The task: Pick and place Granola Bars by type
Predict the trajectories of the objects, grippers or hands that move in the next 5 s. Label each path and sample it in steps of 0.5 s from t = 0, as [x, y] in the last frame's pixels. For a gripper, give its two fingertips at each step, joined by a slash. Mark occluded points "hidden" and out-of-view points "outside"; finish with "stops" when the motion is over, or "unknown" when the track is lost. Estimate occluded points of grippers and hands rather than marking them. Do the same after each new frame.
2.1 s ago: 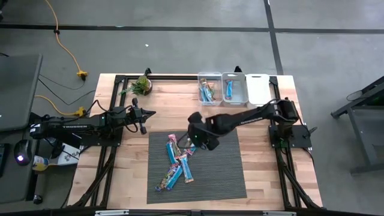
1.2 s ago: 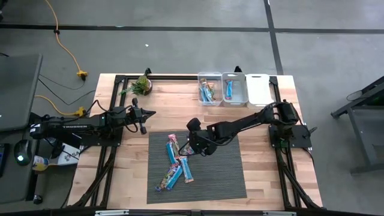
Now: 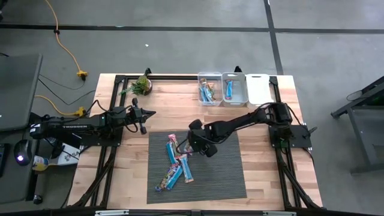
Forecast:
blue and pink granola bar: [187, 153] [187, 152] [186, 151] [176, 143] [164, 130] [153, 114] [165, 82] [188, 49] hidden hidden [235, 91]
robot's right gripper: [198, 144]/[195, 137] [199, 145]/[196, 139] [198, 144]/[197, 140] [192, 141]/[192, 138] [162, 129]/[162, 126] [147, 121]/[148, 118] [155, 85]/[157, 83] [200, 51]/[204, 50] [231, 68]/[233, 68] [233, 87]/[236, 87] [233, 91]/[237, 91]

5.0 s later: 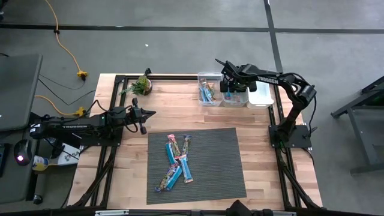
robot's right gripper: [233, 91]/[237, 91] [223, 84]/[229, 84] [197, 74]/[202, 72] [182, 98]/[184, 93] [176, 113]/[180, 110] [162, 127]/[167, 125] [158, 122]/[162, 121] [172, 116]/[177, 116] [177, 139]/[182, 138] [182, 144]/[188, 142] [181, 147]/[189, 146]

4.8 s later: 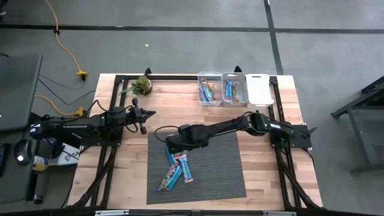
dark-wrapped granola bar: [186, 145] hidden hidden hidden hidden hidden [175, 121] [175, 112] hidden hidden hidden
robot's right gripper: [181, 146]/[189, 145] [181, 148]/[189, 147] [182, 149]/[190, 148] [184, 149]/[189, 148] [185, 149]/[188, 148] [181, 138]/[184, 138] [177, 123]/[178, 122] [173, 117]/[174, 115] [187, 91]/[189, 89] [223, 61]/[224, 60] [252, 49]/[253, 48]

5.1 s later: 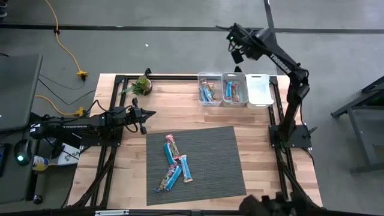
robot's right gripper: [254, 49]/[256, 48] [260, 62]/[262, 61] [266, 88]/[268, 88] [253, 94]/[254, 94] [253, 92]/[256, 90] [252, 84]/[256, 81] [212, 76]/[215, 74] [192, 97]/[195, 94] [183, 112]/[186, 109] [170, 124]/[174, 121] [182, 151]/[187, 150]

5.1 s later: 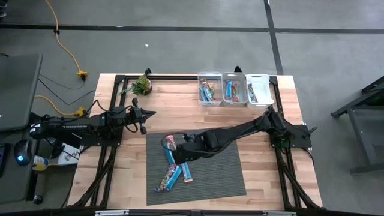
robot's right gripper: [185, 155]/[190, 153] [182, 166]/[187, 164] [184, 165]/[188, 163] [180, 162]/[185, 159] [180, 158]/[184, 156] [180, 161]/[188, 157] [176, 166]/[185, 161] [180, 163]/[189, 159] [179, 164]/[188, 160] [180, 167]/[188, 163] [181, 166]/[187, 163]

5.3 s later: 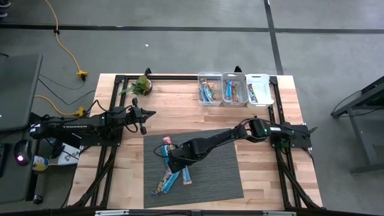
light blue granola bar: [185, 170] [182, 169] [169, 160] [153, 151] [140, 140] [144, 119] [170, 101] [196, 82] [212, 74] [213, 81] [213, 88]
robot's right gripper: [181, 166]/[186, 164] [179, 166]/[182, 164] [166, 155]/[168, 153] [146, 141]/[147, 139] [137, 137]/[137, 135] [137, 109]/[137, 107] [155, 73]/[157, 72] [198, 71]/[201, 71] [210, 68]/[213, 67] [211, 82]/[214, 81] [211, 87]/[214, 86]

